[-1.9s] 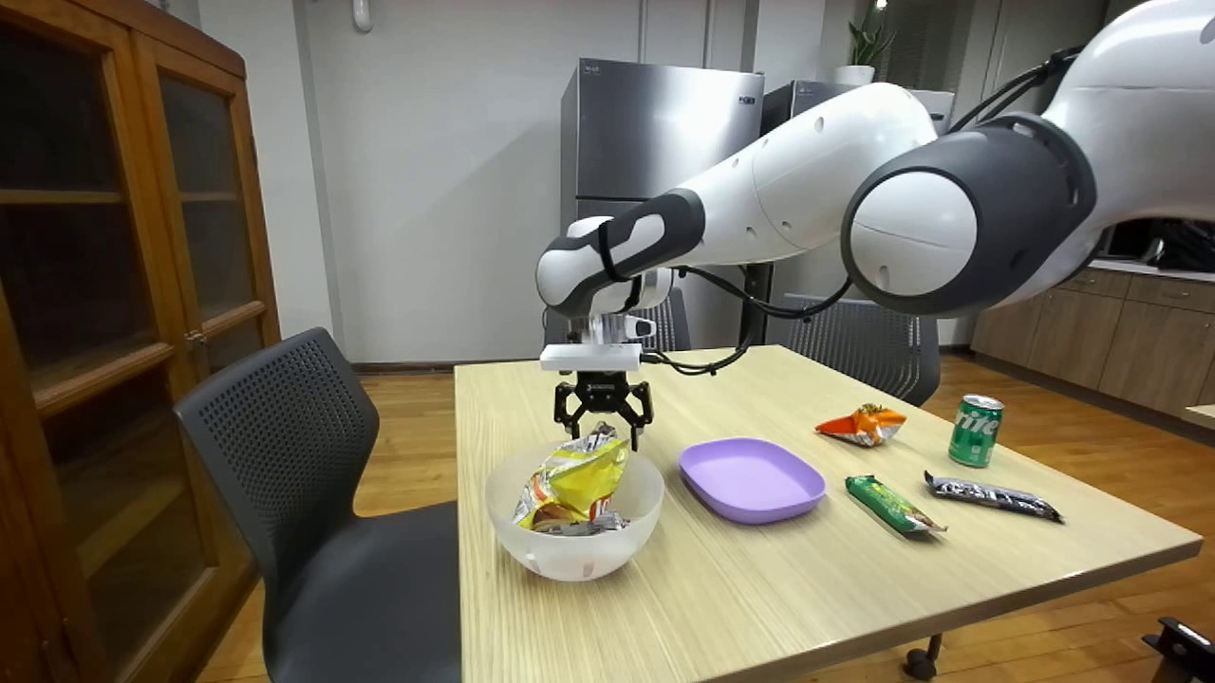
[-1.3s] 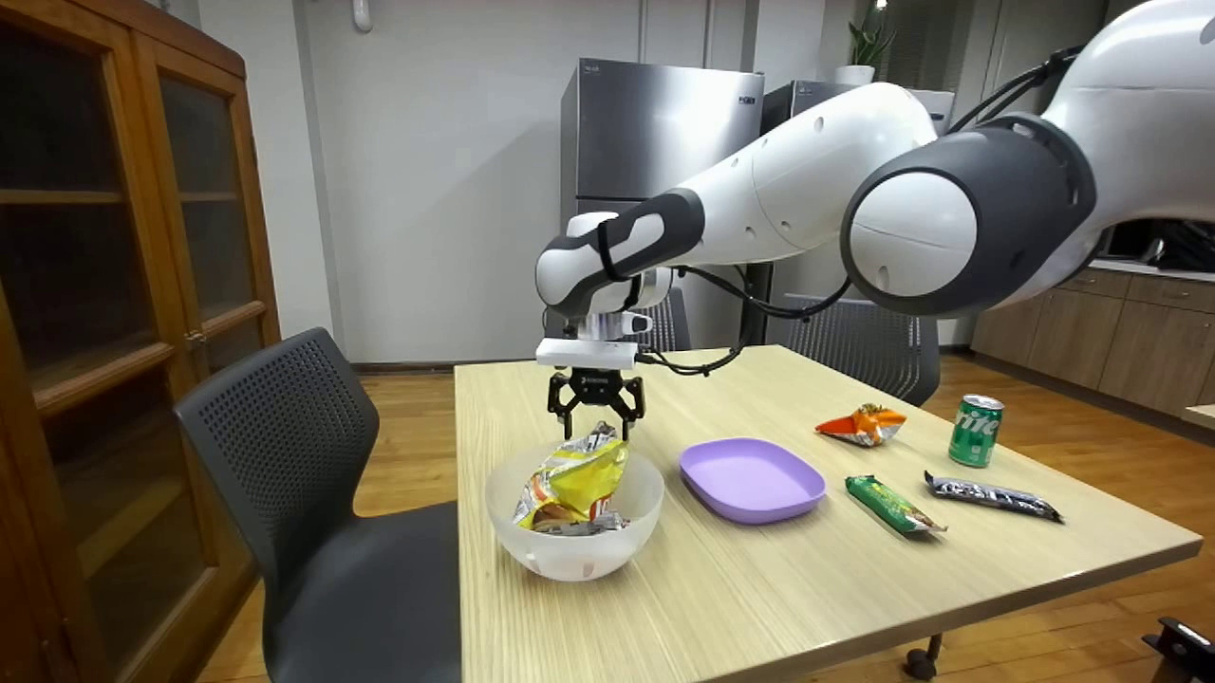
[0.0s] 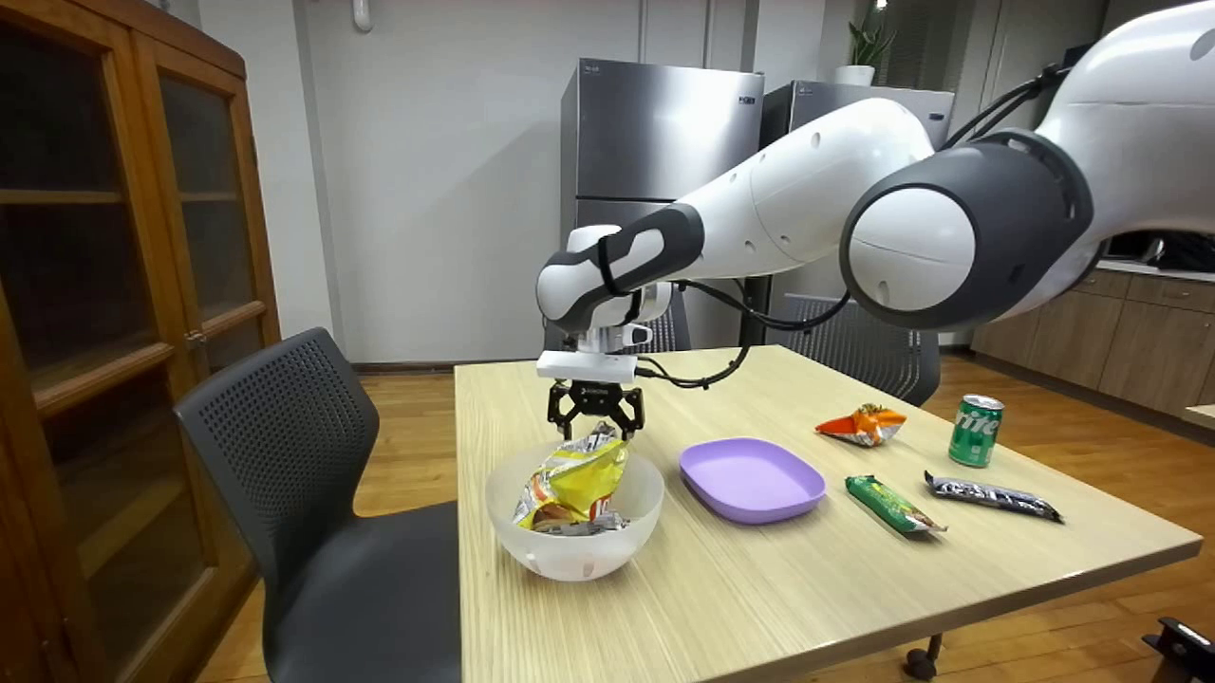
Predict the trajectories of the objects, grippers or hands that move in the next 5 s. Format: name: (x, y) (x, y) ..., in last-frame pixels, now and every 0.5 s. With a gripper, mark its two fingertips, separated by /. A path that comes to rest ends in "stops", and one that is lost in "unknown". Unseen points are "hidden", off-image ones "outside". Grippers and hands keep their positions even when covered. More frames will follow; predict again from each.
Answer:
small dark brown candy bar: (600, 444) (600, 444) (594, 434) (588, 423) (585, 395) (588, 374) (599, 369) (612, 368) (649, 378) (690, 398) (721, 427)
gripper: (623, 451)/(570, 448) (614, 457)/(580, 455) (601, 455)/(589, 454) (593, 434)/(583, 434) (590, 404)/(580, 403) (592, 382)/(582, 382) (598, 371)/(588, 370) (615, 375)/(604, 374) (651, 387)/(640, 386) (694, 406)/(682, 406) (725, 435)/(713, 435)

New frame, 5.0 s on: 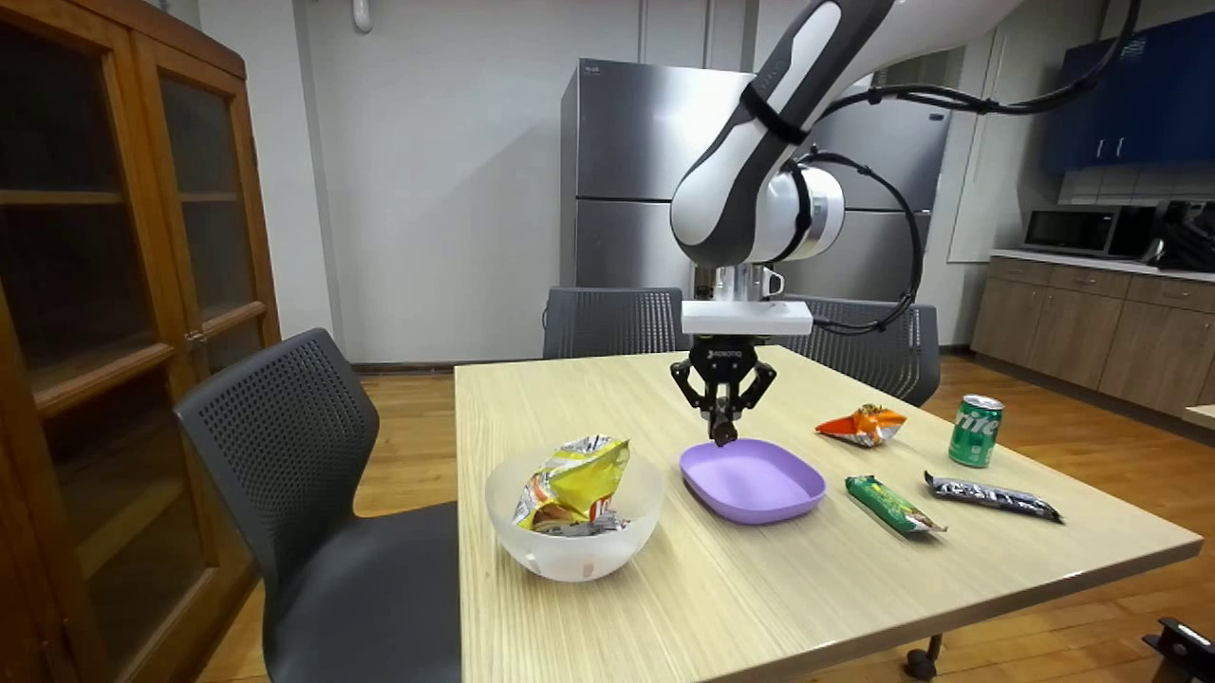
small dark brown candy bar: (721, 427) (729, 441) (725, 454) (720, 470) stops
gripper: (725, 435)/(713, 435) (733, 451)/(721, 451) (732, 463)/(720, 464) (728, 475)/(714, 477) (739, 456)/(693, 462) (765, 431)/(705, 437) (795, 431)/(735, 438) (795, 434)/(735, 441) (795, 435)/(736, 442) (807, 438)/(748, 444) (830, 448)/(773, 453)

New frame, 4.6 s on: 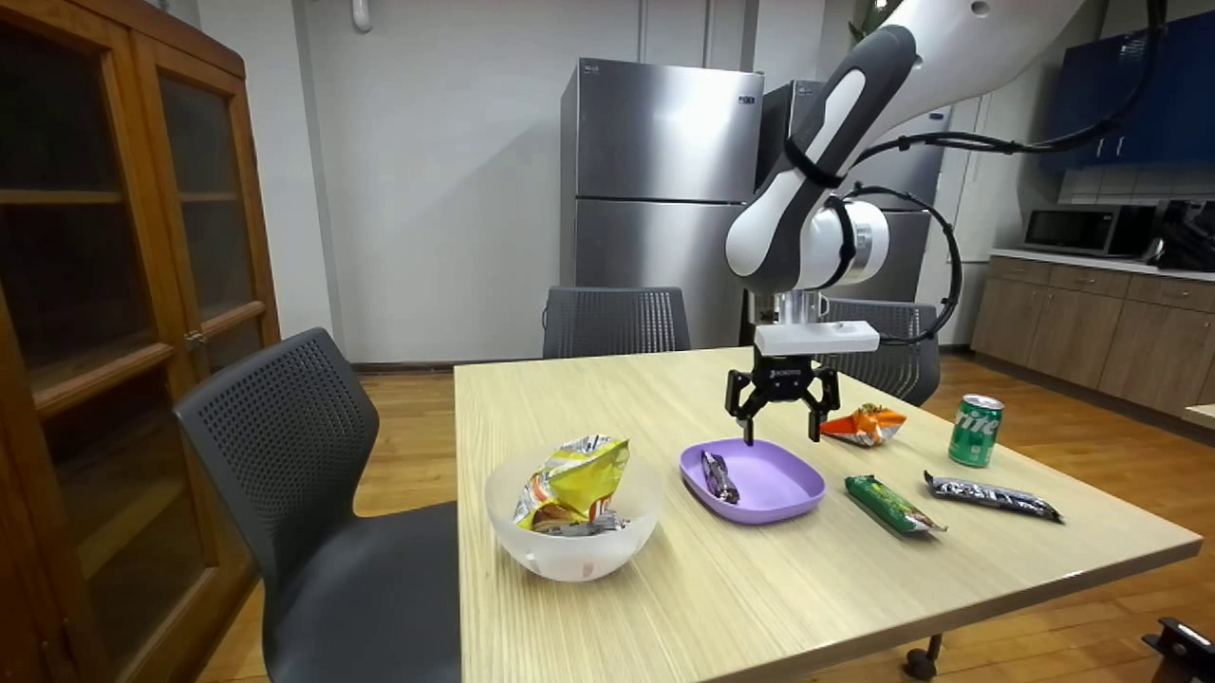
green snack bar: (892, 505) (892, 505) (892, 505) (892, 505) (892, 505) (892, 505) (892, 505) (892, 505) (877, 494) (853, 476) (824, 466)
gripper: (811, 439)/(753, 445) (835, 448)/(778, 453) (857, 453)/(804, 458) (875, 468)/(825, 472) (892, 475)/(843, 481) (901, 484)/(852, 490) (914, 497)/(864, 504) (901, 505)/(871, 509) (881, 494)/(861, 497) (857, 478)/(838, 481) (829, 447)/(811, 449)

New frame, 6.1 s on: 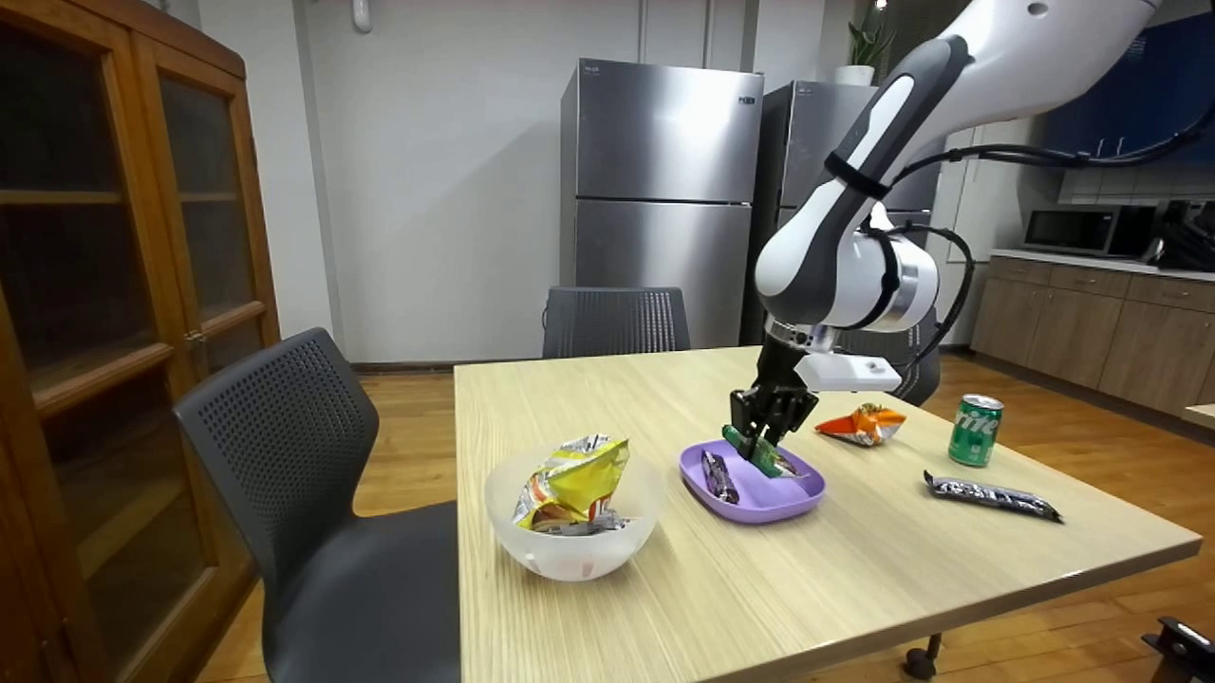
green snack bar: (757, 452) (752, 473) stops
gripper: (763, 454)/(745, 457) (757, 474)/(737, 476) (764, 464)/(728, 465) (803, 432)/(751, 431) (837, 422)/(783, 417) (868, 420)/(812, 413) (902, 431)/(847, 427) (930, 445)/(884, 445) (936, 448)/(890, 448) (942, 442)/(907, 455) (960, 456)/(939, 478)

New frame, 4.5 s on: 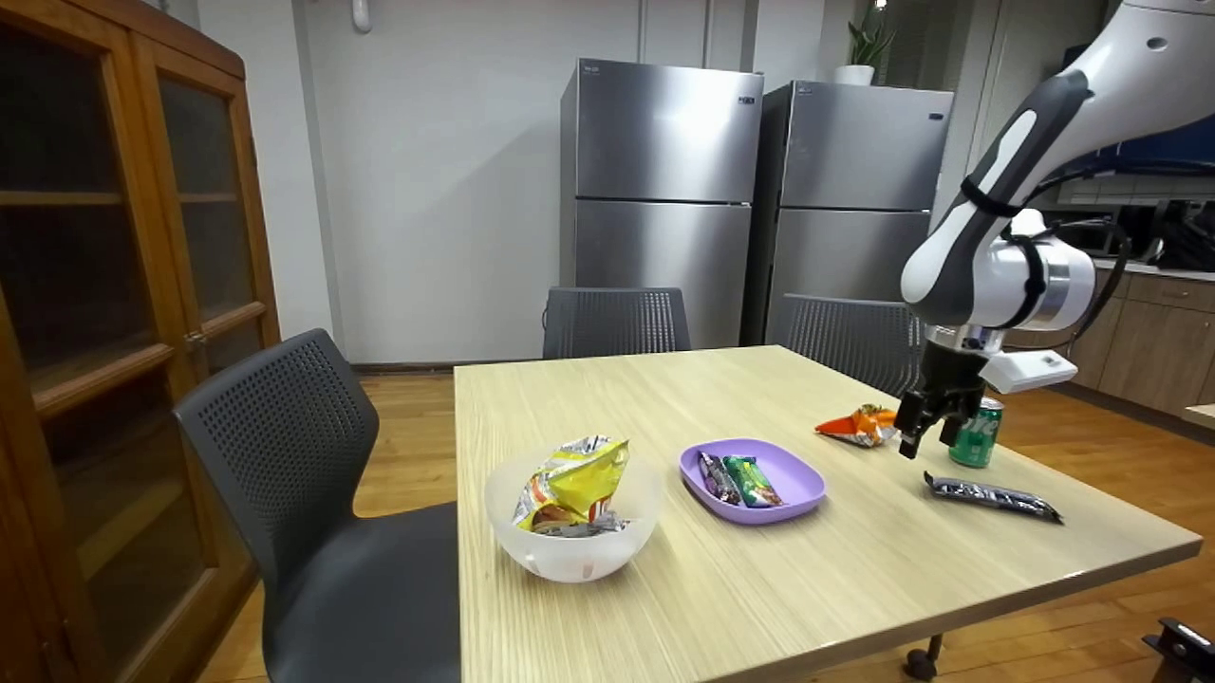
long black candy bar: (993, 497) (993, 497) (993, 497) (993, 497) (992, 498) (989, 496) (974, 483) (932, 464) (885, 453) (844, 447) (818, 442)
gripper: (944, 443)/(909, 456) (961, 456)/(941, 479) (970, 467)/(958, 495) (974, 484)/(963, 513) (970, 484)/(961, 508) (965, 491)/(961, 503) (951, 476)/(946, 486) (910, 454)/(905, 463) (860, 447)/(853, 454) (822, 441)/(811, 446) (803, 437)/(789, 441)

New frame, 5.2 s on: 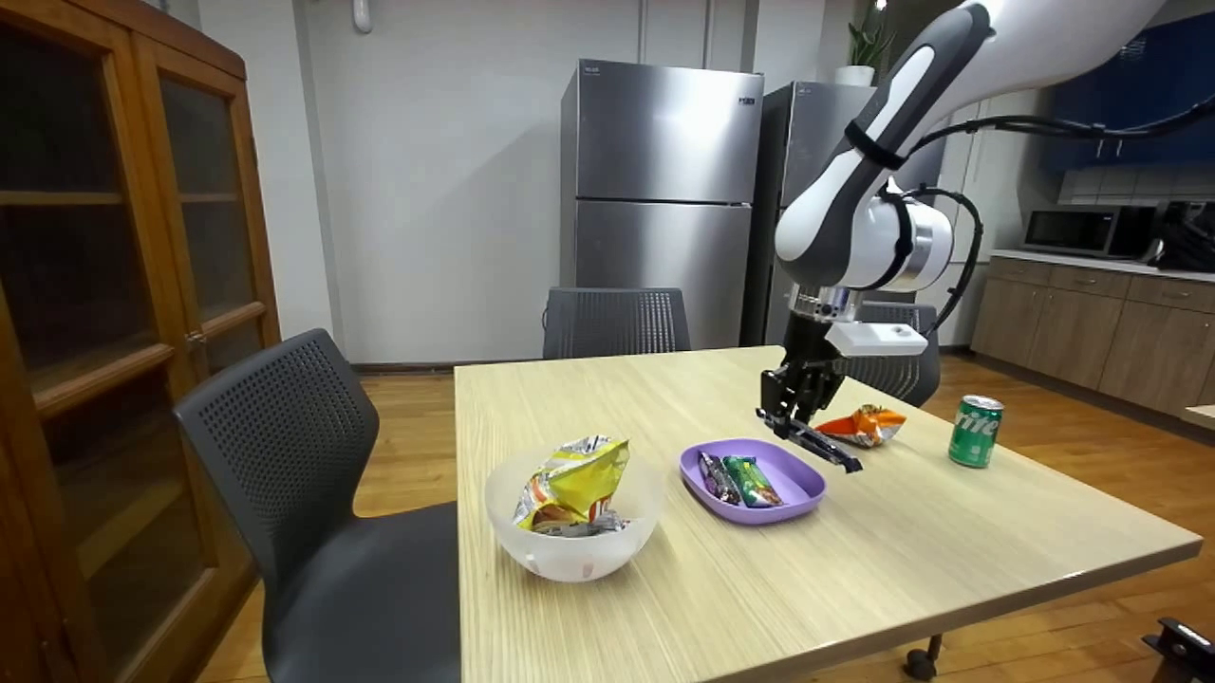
long black candy bar: (809, 440) (798, 454) (788, 469) stops
gripper: (795, 435)/(780, 438) (781, 448)/(764, 449) (785, 455)/(761, 456) (802, 430)/(754, 430) (832, 408)/(782, 405) (872, 398)/(820, 394) (899, 397)/(843, 390) (893, 406)/(838, 398) (881, 410)/(828, 402) (864, 417)/(834, 413) (848, 415)/(847, 415)

